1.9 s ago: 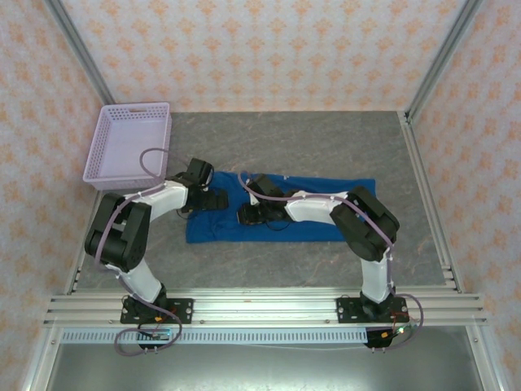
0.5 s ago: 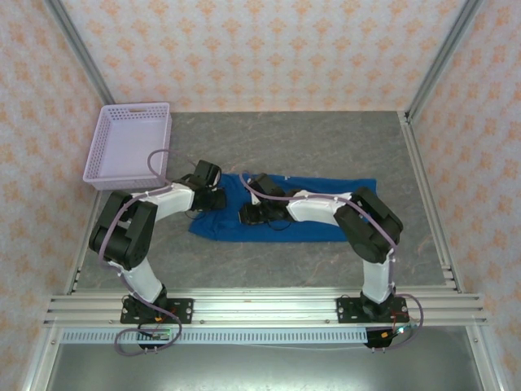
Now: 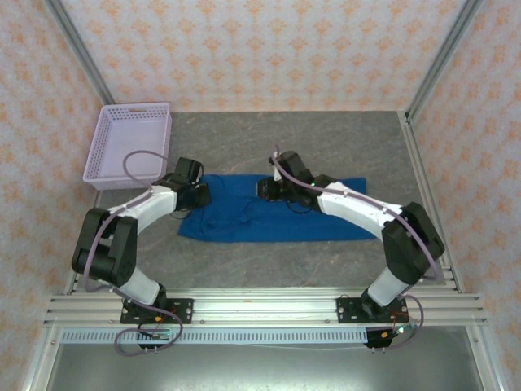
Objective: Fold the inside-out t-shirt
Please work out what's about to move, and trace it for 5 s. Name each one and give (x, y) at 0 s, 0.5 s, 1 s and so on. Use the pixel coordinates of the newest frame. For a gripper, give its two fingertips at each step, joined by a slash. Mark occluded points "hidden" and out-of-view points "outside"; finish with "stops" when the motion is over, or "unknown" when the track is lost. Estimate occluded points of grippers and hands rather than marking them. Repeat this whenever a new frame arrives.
blue t-shirt with panda print: (275, 209) (234, 203) (243, 205) (258, 206) (262, 205) (265, 204) (265, 204) (265, 204) (266, 204) (273, 204) (281, 208)
robot's left gripper: (203, 199)/(203, 199) (165, 177)/(165, 177) (223, 170)/(223, 170) (268, 182)/(268, 182) (280, 186)/(280, 186) (288, 185)/(288, 185) (290, 179)/(307, 184) (258, 170)/(275, 172) (279, 177)/(280, 177) (291, 164)/(294, 164) (289, 157)/(303, 157)
robot's right gripper: (260, 189)/(267, 189) (314, 186)/(324, 188) (309, 201)/(317, 203) (306, 204)/(312, 207) (306, 204)/(311, 206) (306, 204)/(311, 206) (320, 204)/(330, 208) (287, 206)/(300, 210) (290, 205)/(290, 205) (303, 208)/(304, 209) (323, 209)/(334, 213)

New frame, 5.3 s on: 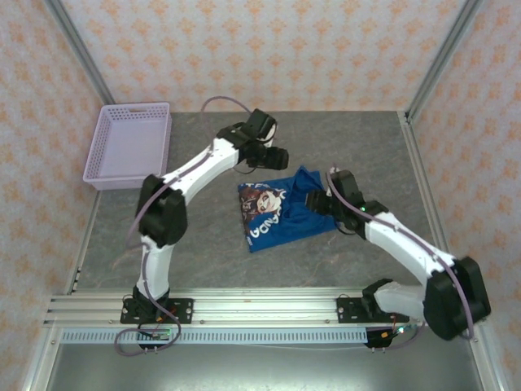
robot's left gripper: (266, 162)/(283, 163) (244, 198)/(261, 198) (244, 201)/(261, 201) stops
robot's right gripper: (312, 198)/(325, 200) (311, 204)/(320, 204) (326, 204)/(326, 204) (317, 203)/(330, 204) (320, 207)/(320, 207) (337, 213)/(337, 213) (334, 201)/(346, 205) (303, 182)/(314, 183) (323, 171)/(324, 171) (329, 161)/(337, 163) (314, 198)/(327, 200)

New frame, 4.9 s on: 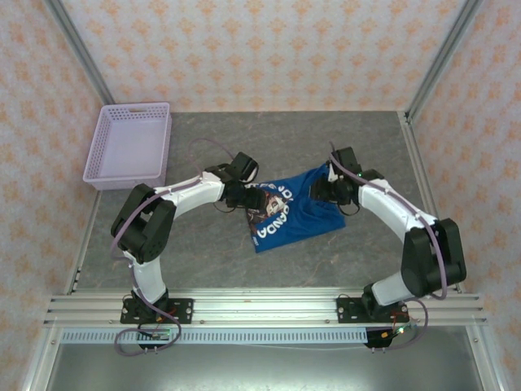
blue t-shirt with panda print: (296, 209) (296, 209) (296, 209) (296, 209) (296, 209) (296, 208) (296, 206) (296, 204) (285, 215) (279, 220) (279, 217)
robot's left gripper: (243, 203)/(260, 204) (246, 202)/(263, 204) (246, 202)/(263, 203) (246, 201)/(263, 203) (245, 202)/(262, 204) (245, 203)/(262, 205) (248, 190)/(266, 192) (252, 198)/(266, 201) (242, 231)/(257, 237) (266, 173)/(280, 175) (255, 163)/(270, 164)
robot's right gripper: (315, 193)/(329, 195) (327, 207)/(327, 207) (322, 202)/(334, 204) (321, 208)/(322, 208) (342, 217)/(344, 217) (348, 200)/(351, 201) (340, 198)/(351, 202) (333, 208)/(339, 212) (313, 185)/(322, 186) (314, 184)/(321, 186) (323, 178)/(329, 179)

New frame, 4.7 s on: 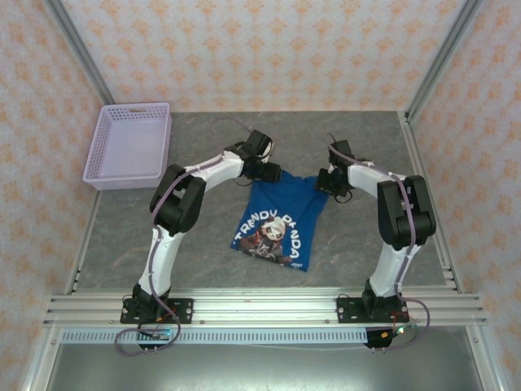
blue t-shirt with panda print: (279, 219) (279, 216) (277, 216) (274, 218) (274, 218) (274, 218) (274, 218) (274, 219) (269, 192) (261, 148) (258, 148)
robot's left gripper: (262, 174)/(275, 176) (251, 173)/(266, 173) (257, 218)/(267, 219) (248, 227)/(261, 228) (226, 171)/(246, 168) (236, 184)/(253, 182) (241, 184)/(253, 183) (248, 186)/(251, 185) (246, 177)/(247, 177) (241, 100)/(241, 100) (242, 158)/(243, 158)
robot's right gripper: (319, 187)/(325, 189) (318, 177)/(326, 179) (309, 209)/(314, 211) (309, 195)/(319, 197) (301, 169)/(316, 173) (294, 176)/(308, 179) (293, 178)/(304, 182) (292, 181)/(294, 182) (295, 166)/(295, 166) (294, 89)/(294, 89) (289, 157)/(290, 157)

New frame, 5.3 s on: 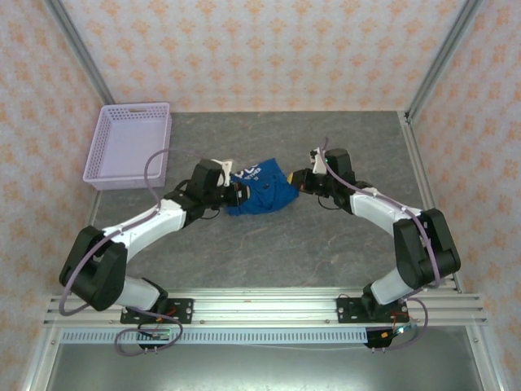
blue t-shirt with panda print: (260, 189) (256, 184) (252, 186) (250, 182) (249, 182) (249, 181) (253, 182) (257, 183) (343, 157) (365, 150) (366, 150)
robot's left gripper: (246, 191)/(247, 191) (227, 182)/(228, 182) (219, 185)/(220, 185) (207, 181)/(220, 176) (218, 180)/(232, 175) (211, 176)/(227, 171) (207, 190)/(223, 185) (198, 189)/(216, 184) (196, 190)/(213, 185) (184, 187)/(206, 181) (133, 194)/(163, 180)
robot's right gripper: (291, 179)/(291, 179) (275, 156)/(275, 156) (263, 156)/(263, 156) (265, 156)/(274, 155) (257, 161)/(264, 161) (273, 163)/(288, 163) (261, 167)/(277, 167) (277, 170)/(278, 170) (380, 145)/(381, 145) (375, 143)/(399, 146) (362, 185)/(390, 194)

